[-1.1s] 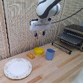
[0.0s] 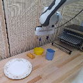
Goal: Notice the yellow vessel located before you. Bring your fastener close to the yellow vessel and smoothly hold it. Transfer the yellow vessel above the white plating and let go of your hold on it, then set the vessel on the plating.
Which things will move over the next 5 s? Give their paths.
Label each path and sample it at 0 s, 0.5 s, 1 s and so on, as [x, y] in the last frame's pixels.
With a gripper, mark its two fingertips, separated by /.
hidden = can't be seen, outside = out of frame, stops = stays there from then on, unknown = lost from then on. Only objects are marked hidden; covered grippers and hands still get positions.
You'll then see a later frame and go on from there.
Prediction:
yellow bowl: [39, 51] [39, 51] [39, 51] [39, 51] [39, 50] [37, 46] [33, 40] [27, 39] [20, 48] [16, 58] [16, 63]
gripper: [48, 39]/[41, 40] [47, 43]/[41, 44] [47, 47]/[41, 48] [47, 50]/[42, 51] [45, 51]/[43, 51] [42, 46]/[42, 46] [39, 40]/[39, 40] [33, 38]/[33, 38] [25, 47]/[25, 47] [21, 60]/[21, 60] [22, 67]/[22, 67]

